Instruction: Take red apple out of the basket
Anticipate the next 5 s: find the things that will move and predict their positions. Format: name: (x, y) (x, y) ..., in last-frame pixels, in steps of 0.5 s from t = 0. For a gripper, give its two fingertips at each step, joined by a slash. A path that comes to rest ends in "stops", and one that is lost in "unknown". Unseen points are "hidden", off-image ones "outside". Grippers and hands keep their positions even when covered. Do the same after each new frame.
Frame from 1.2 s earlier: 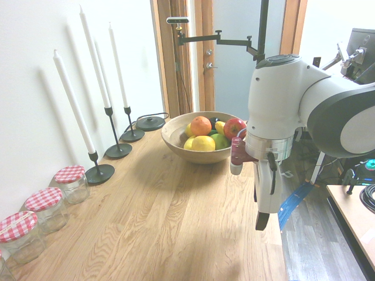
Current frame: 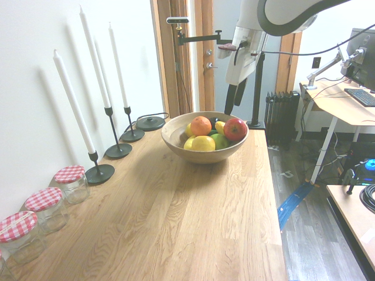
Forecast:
red apple: (235, 129) (235, 129) (235, 129) (235, 129) (234, 129) (226, 121) (206, 124) (189, 161) (183, 185) (176, 195) (171, 197)
gripper: (236, 105)/(229, 113) (239, 107)/(229, 113) (239, 116)/(229, 122) (236, 125)/(226, 131) (235, 125)/(224, 132) (226, 117)/(219, 121) (200, 112)/(194, 119) (184, 154)/(179, 166) (180, 179)/(174, 193) (172, 183)/(166, 197) (166, 186)/(160, 201)

